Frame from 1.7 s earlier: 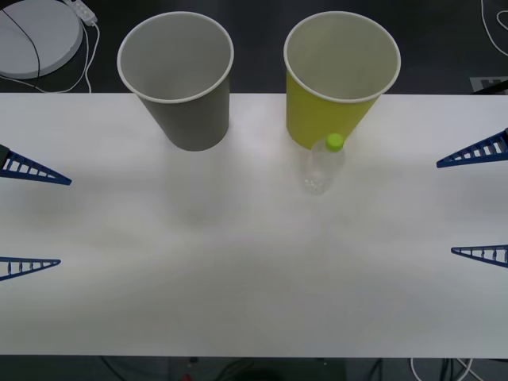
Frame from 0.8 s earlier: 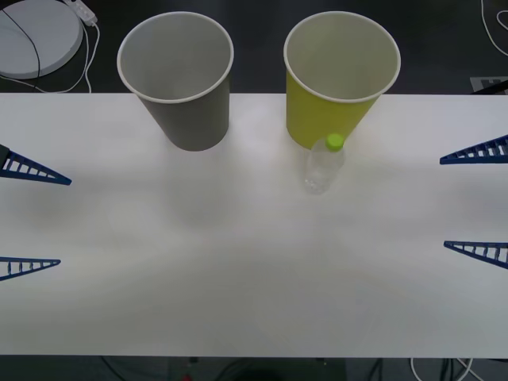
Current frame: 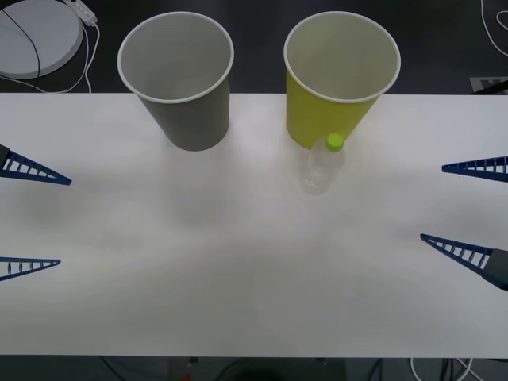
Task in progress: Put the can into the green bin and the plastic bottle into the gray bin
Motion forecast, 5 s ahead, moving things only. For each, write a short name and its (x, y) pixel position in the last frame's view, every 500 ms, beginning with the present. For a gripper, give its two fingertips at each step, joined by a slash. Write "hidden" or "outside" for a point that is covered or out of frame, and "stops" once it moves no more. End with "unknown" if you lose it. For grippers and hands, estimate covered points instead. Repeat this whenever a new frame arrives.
robot's right gripper: (425, 235)/(444, 171) (431, 234)/(459, 180) (435, 232)/(468, 189) (423, 232)/(457, 191) (401, 228)/(435, 191) (376, 221)/(411, 187) (359, 208)/(396, 177) (347, 201)/(384, 171) (333, 197)/(370, 168) (326, 189)/(364, 161) (315, 177)/(353, 151)

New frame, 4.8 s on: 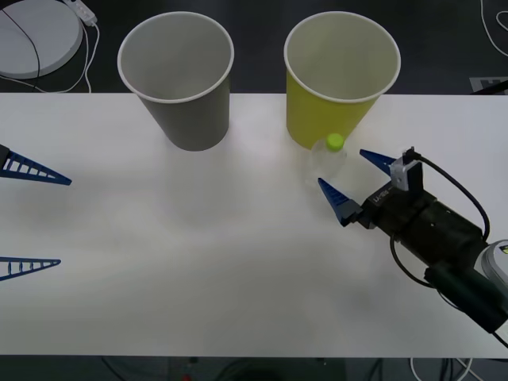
clear plastic bottle with green cap: (324, 164) (324, 164) (324, 164) (324, 164) (326, 163) (328, 162) (330, 162) (336, 165) (345, 163) (351, 163) (356, 163)
robot's right gripper: (320, 181)/(359, 155) (305, 175)/(341, 149) (292, 168)/(330, 142) (293, 162)/(331, 137) (305, 156)/(326, 143) (313, 151)/(319, 148) (315, 152)/(321, 148) (321, 154)/(327, 150) (327, 151)/(333, 146) (334, 150)/(340, 146) (337, 150)/(342, 145)

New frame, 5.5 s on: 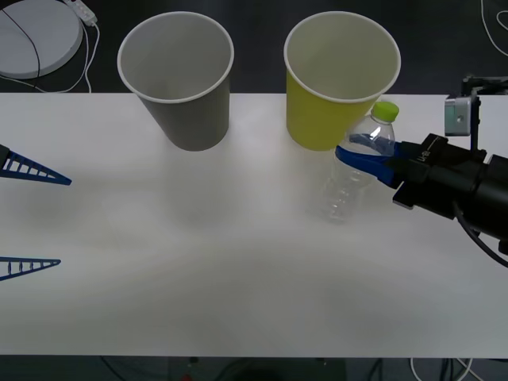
clear plastic bottle with green cap: (360, 161) (369, 151) (378, 132) (386, 112) (395, 91) (391, 67) (365, 42) (346, 27) (316, 19) (284, 16) (253, 14)
robot's right gripper: (340, 145)/(345, 141) (348, 134)/(352, 131) (363, 120)/(368, 117) (369, 95)/(374, 93) (366, 72)/(371, 69) (360, 43)/(365, 39) (336, 5)/(341, 2) outside outside outside outside

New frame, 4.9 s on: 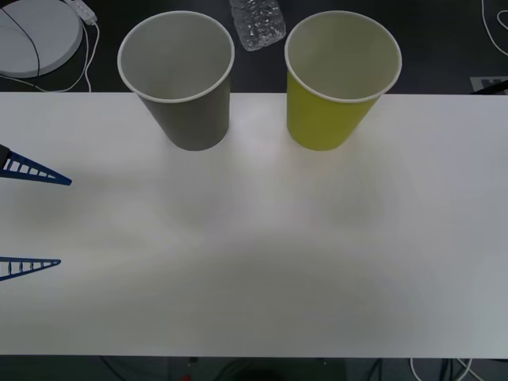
clear plastic bottle with green cap: (256, 14) (233, 14) (219, 15) (205, 15) (190, 22) (174, 46) (186, 75) (195, 97) (190, 103) stops
robot's right gripper: outside outside outside outside outside outside outside outside outside outside (200, 10)/outside

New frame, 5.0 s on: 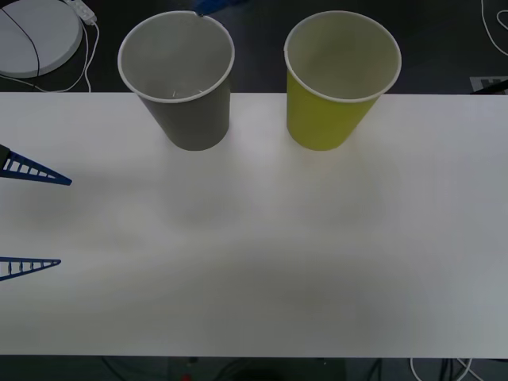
robot's right gripper: (200, 10)/outside (235, 32)/outside (274, 64)/(286, 11) (298, 105)/(308, 46) (332, 137)/(337, 73) (366, 167)/(367, 97) (402, 199)/(396, 125) (423, 213)/(417, 136) (430, 227)/(420, 149) (434, 235)/(424, 156) (432, 237)/(423, 158)

